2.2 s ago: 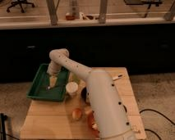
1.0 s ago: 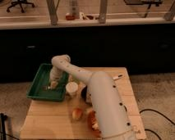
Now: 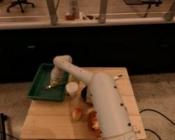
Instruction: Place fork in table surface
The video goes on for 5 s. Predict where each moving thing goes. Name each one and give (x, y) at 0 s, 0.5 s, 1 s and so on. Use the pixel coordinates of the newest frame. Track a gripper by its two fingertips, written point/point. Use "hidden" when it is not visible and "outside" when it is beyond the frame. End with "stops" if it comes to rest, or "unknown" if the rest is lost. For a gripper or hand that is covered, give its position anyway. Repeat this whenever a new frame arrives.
silver metal fork: (55, 86) (55, 84) (56, 83) (56, 81) (56, 80) (57, 78) (57, 78) (58, 79) (51, 82) (49, 86) (48, 91)
robot's right gripper: (51, 86)/(51, 85) (49, 83)/(49, 82) (47, 81)/(47, 81) (45, 79)/(45, 78) (49, 79)/(48, 78) (54, 79)/(53, 78) (58, 80)/(57, 79) (57, 80)/(56, 80) (49, 85)/(49, 84) (48, 89)/(47, 88) (46, 94)/(45, 93)

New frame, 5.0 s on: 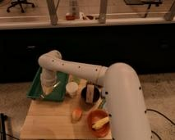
silver metal fork: (48, 91) (46, 97) (45, 102) (43, 108) (43, 111) (43, 113) (43, 113) (44, 114) (46, 117) stops
robot's right gripper: (46, 94)/(45, 93) (44, 100)/(43, 100) (42, 105)/(41, 105) (41, 110)/(40, 110) (42, 114)/(40, 113) (43, 114)/(42, 113) (47, 115)/(39, 112) (52, 116)/(35, 109) stops

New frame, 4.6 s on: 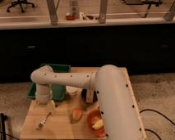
robot's right gripper: (52, 116)/(34, 110) (52, 115)/(34, 109) (53, 113)/(34, 108) (53, 112)/(34, 107) stops

